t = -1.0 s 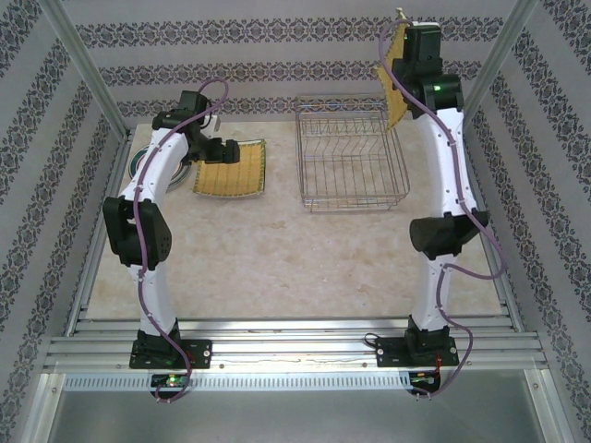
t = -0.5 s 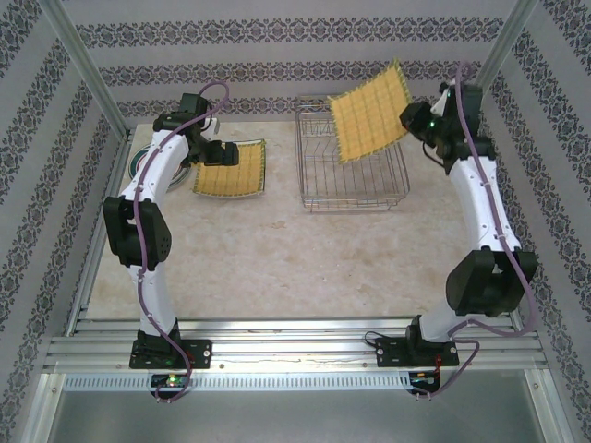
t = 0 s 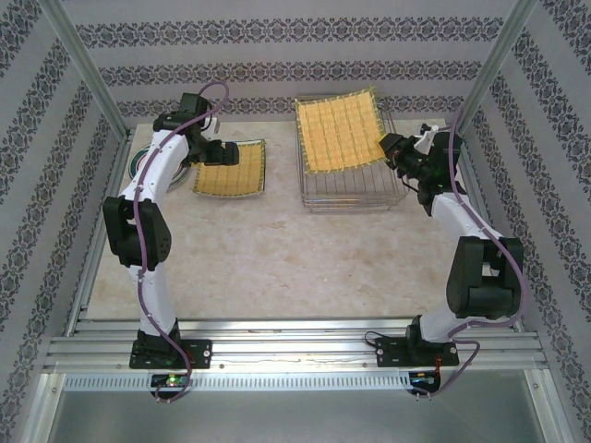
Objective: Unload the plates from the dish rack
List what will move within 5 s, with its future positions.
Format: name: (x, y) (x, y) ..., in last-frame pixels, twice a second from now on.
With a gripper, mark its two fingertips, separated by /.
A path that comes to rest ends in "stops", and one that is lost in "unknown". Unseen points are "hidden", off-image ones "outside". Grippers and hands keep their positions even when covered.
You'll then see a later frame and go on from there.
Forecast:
square yellow woven plate: (341, 132) (333, 133) (308, 133) (291, 134) (289, 136) (260, 121) (239, 129) (223, 144) (216, 154) (222, 158) (228, 162)
robot's left gripper: (200, 162)/(231, 161) (231, 145)/(251, 137) (260, 147)/(269, 138) (265, 146)/(266, 143) (264, 143)/(264, 142) (240, 132)/(240, 131) (207, 146)/(207, 145) (203, 163)/(204, 161) (211, 172)/(211, 170) (217, 176)/(217, 174) (221, 177)/(221, 175)
robot's right gripper: (378, 139)/(378, 142) (371, 139)/(371, 142) (343, 139)/(343, 141) (330, 135)/(330, 138) (326, 132)/(332, 143) (341, 128)/(364, 143) (372, 137)/(407, 139) (372, 158)/(407, 154) (371, 160)/(406, 155) stops

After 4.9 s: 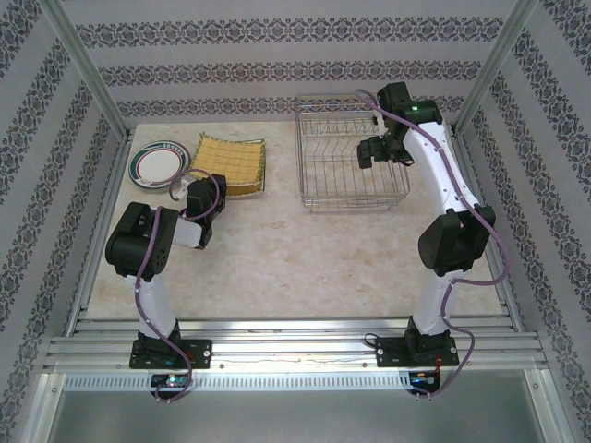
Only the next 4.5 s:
robot's left gripper: (221, 177)/(221, 176) (222, 180)/(223, 174) (217, 188)/(222, 170) (219, 195)/(228, 177) (222, 198)/(233, 180) (219, 198)/(236, 178) (190, 173)/(221, 163) (154, 216)/(188, 210) (167, 211)/(199, 208) (170, 207)/(201, 205)
robot's right gripper: (369, 163)/(403, 158) (368, 163)/(402, 158) (367, 164)/(401, 159) (365, 167)/(398, 162) (363, 166)/(396, 162) (364, 167)/(397, 164) (382, 175)/(418, 174) (389, 221)/(423, 222) (384, 206)/(415, 207) (384, 200)/(415, 201)

